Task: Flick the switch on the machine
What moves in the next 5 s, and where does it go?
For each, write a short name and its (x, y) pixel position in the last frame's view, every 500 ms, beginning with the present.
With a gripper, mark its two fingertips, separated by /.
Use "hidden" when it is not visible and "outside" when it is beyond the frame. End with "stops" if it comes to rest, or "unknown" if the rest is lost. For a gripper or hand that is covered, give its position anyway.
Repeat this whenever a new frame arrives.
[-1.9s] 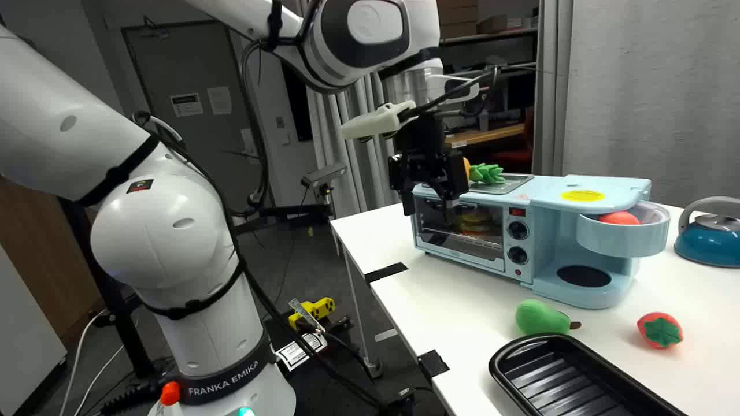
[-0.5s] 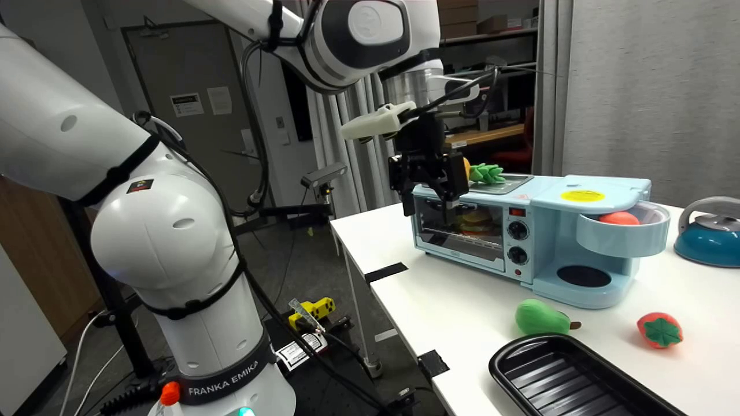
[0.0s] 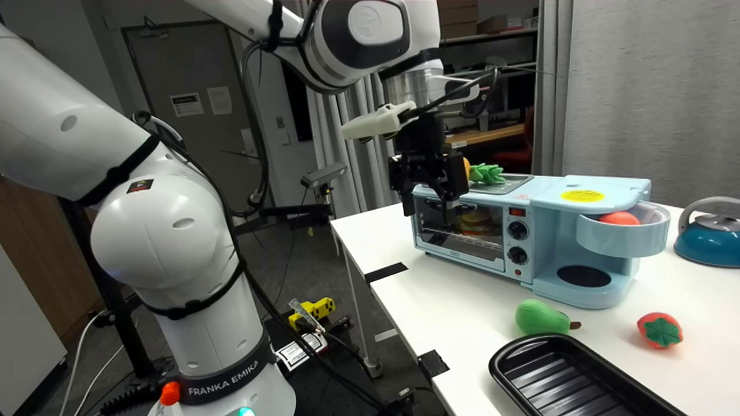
gripper: (449, 222)/(412, 215) (450, 223)/(413, 216) (467, 231)/(429, 223) (494, 226)/(455, 218) (503, 222)/(464, 214) (503, 223)/(465, 215) (518, 226)/(484, 218) (516, 218)/(504, 216) (502, 220)/(501, 220) (501, 223)/(500, 223) (508, 223)/(507, 223)

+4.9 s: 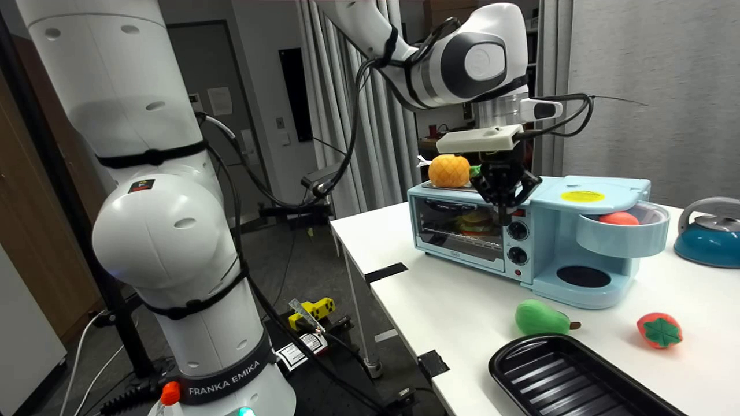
gripper: (506, 223)/(506, 223) (514, 219)/(513, 219) (514, 220)/(513, 220) (506, 220)/(506, 220) (503, 219)/(502, 219) (496, 216)/(496, 216) (488, 209)/(488, 209) (509, 183)/(509, 183) (518, 174)/(517, 174) (528, 170)/(506, 169) (533, 166)/(491, 164)

